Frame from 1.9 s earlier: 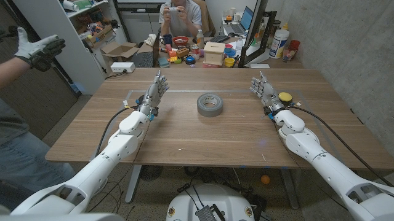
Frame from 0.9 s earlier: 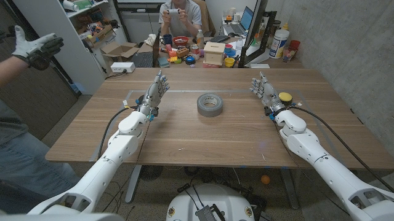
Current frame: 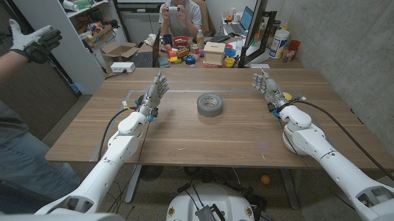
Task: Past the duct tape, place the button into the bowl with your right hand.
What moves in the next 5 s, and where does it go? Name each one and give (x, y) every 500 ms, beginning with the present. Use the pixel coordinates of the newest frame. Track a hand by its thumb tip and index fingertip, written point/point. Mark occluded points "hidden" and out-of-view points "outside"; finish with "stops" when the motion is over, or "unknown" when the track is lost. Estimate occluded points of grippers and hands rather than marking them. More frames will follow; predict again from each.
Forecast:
right robot hand: (262, 69)/(254, 74) (263, 69)/(257, 71) (264, 69)/(261, 68) (265, 70)/(264, 67) (264, 72)/(266, 68) (263, 75)/(269, 70) (265, 79)/(271, 70) (267, 83)/(275, 71) (271, 87)/(277, 74) (272, 90)/(278, 77) (272, 93)/(278, 80)
gloved human hand on the left: (11, 20)/(51, 26) (12, 22)/(50, 25) (13, 24)/(50, 23) (14, 27)/(50, 23) (14, 31)/(54, 24) (20, 33)/(60, 27) (35, 35)/(66, 29) (49, 38)/(72, 33) (55, 41)/(78, 36) (61, 46)/(83, 41) (67, 50)/(88, 45)
bare human hand on the left: (168, 11)/(168, 7) (168, 11)/(168, 7) (168, 11)/(169, 6) (168, 10)/(169, 6) (168, 10)/(169, 6) (168, 10)/(169, 6) (168, 10)/(169, 6) (169, 9)/(169, 5) (169, 9)/(169, 4) (172, 9)/(172, 5) (188, 14)/(191, 10)
bare human hand on the right: (179, 10)/(178, 6) (179, 10)/(178, 6) (179, 10)/(177, 6) (179, 10)/(177, 6) (179, 10)/(177, 6) (179, 10)/(178, 6) (179, 10)/(178, 6) (179, 10)/(178, 6) (179, 9)/(178, 5) (181, 10)/(181, 6) (193, 16)/(195, 12)

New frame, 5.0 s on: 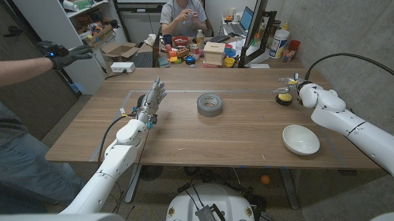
right robot hand: (272, 93)/(278, 80) (272, 95)/(279, 83) (272, 97)/(280, 86) (274, 99)/(280, 89) (275, 100)/(280, 91) (276, 100)/(280, 93) (276, 101)/(278, 94) (276, 100)/(278, 92) (277, 96)/(279, 90) stops
gloved human hand on the left: (67, 50)/(88, 45) (72, 54)/(93, 50) (75, 57)/(96, 52) (78, 59)/(98, 56) (80, 62)/(99, 59) (81, 64)/(99, 62) (79, 64)/(97, 61) (75, 61)/(94, 56) (69, 58)/(88, 52) (63, 59)/(81, 50) (57, 60)/(74, 49)
bare human hand on the left: (188, 14)/(191, 10) (195, 28)/(198, 26) (195, 36)/(197, 38) (199, 9)/(201, 8) (198, 12)/(200, 10) (196, 25)/(198, 23) (196, 29)/(198, 28) (200, 14)/(202, 11) (203, 11)/(205, 8) (200, 26)/(202, 27) (196, 37)/(198, 40)
bare human hand on the right: (193, 16)/(195, 12) (199, 31)/(199, 32) (202, 35)/(200, 37) stops

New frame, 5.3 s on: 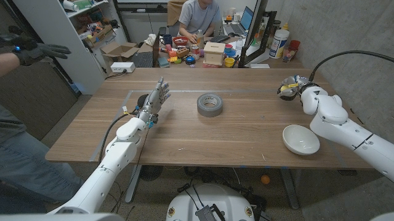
yellow button with black base: (286, 93) (287, 93) (289, 96) (291, 98) (294, 101) (298, 104) (301, 111) (303, 120) (303, 128) (302, 134) (300, 137)
left robot hand: (163, 77)/(167, 83) (163, 76)/(169, 82) (164, 74)/(170, 80) (164, 73)/(170, 79) (166, 72)/(172, 79) (168, 72)/(174, 79) (169, 72)/(175, 78) stops
right robot hand: (278, 95)/(280, 88) (278, 95)/(280, 88) (279, 97)/(282, 89) (281, 100)/(283, 91) (283, 103)/(287, 93) (287, 106)/(290, 95) (290, 113)/(294, 100) (291, 121)/(297, 108) (291, 129)/(297, 116) (290, 134)/(296, 123) (289, 137)/(294, 126)
gloved human hand on the left: (52, 60)/(68, 48) (42, 58)/(60, 46) (37, 60)/(55, 48) (31, 62)/(50, 50) (24, 66)/(42, 53) (15, 69)/(34, 57) (10, 76)/(29, 64) (8, 83)/(26, 73) (9, 88)/(27, 79) (13, 92)/(32, 83) (17, 95)/(37, 86)

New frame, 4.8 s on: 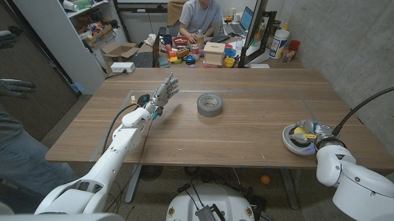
left robot hand: (172, 73)/(177, 79) (171, 73)/(177, 80) (171, 74)/(176, 80) (171, 74)/(177, 80) (172, 74)/(177, 80) (171, 74)/(177, 80) (169, 75)/(175, 81) (167, 75)/(172, 81) (164, 75)/(169, 81) (161, 75)/(167, 82) (158, 74)/(164, 80)
right robot hand: (289, 136)/(295, 125) (288, 137)/(294, 126) (289, 138)/(295, 127) (290, 137)/(295, 126) (291, 135)/(296, 124) (291, 131)/(296, 121) (291, 122)/(294, 112) (285, 112)/(288, 103) (278, 103)/(282, 94) (271, 93)/(275, 85) (267, 88)/(271, 80)
gloved human hand on the left: (16, 94)/(36, 85) (20, 96)/(39, 88) (20, 95)/(39, 86) (20, 93)/(39, 83) (17, 90)/(36, 79) (13, 84)/(32, 72) (9, 72)/(29, 60) (8, 65)/(29, 52) (6, 59)/(28, 44) (5, 52)/(28, 36) (3, 47)/(25, 32)

